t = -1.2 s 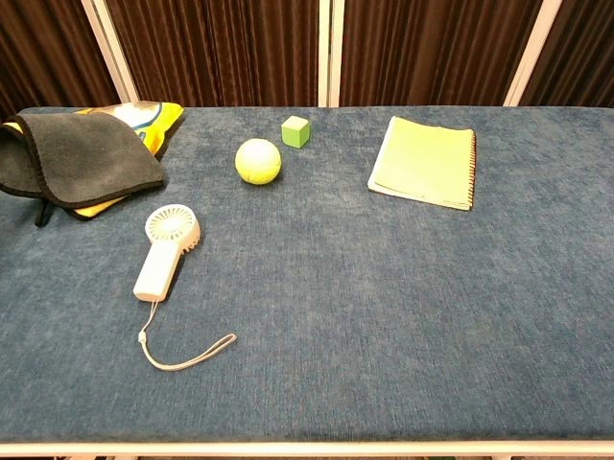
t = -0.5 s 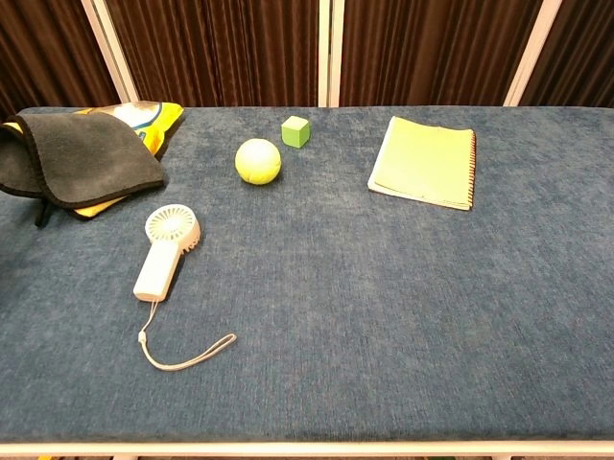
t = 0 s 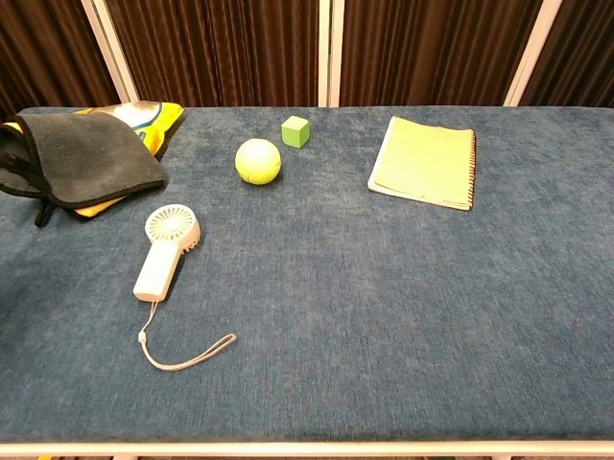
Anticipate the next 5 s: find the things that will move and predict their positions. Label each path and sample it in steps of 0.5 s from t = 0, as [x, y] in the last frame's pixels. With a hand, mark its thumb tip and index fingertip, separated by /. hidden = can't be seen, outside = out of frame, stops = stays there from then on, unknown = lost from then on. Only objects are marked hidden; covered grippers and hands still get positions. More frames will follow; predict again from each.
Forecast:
five-fingered robot hand: [0, 233]/[41, 173] [76, 255]/[127, 208] [96, 270]/[146, 230] [111, 282]/[160, 244] [115, 281]/[164, 245] [117, 281]/[165, 245] [117, 279]/[164, 244] [118, 283]/[165, 246] [120, 283]/[168, 245] [96, 260]/[144, 219] [25, 198]/[70, 147]

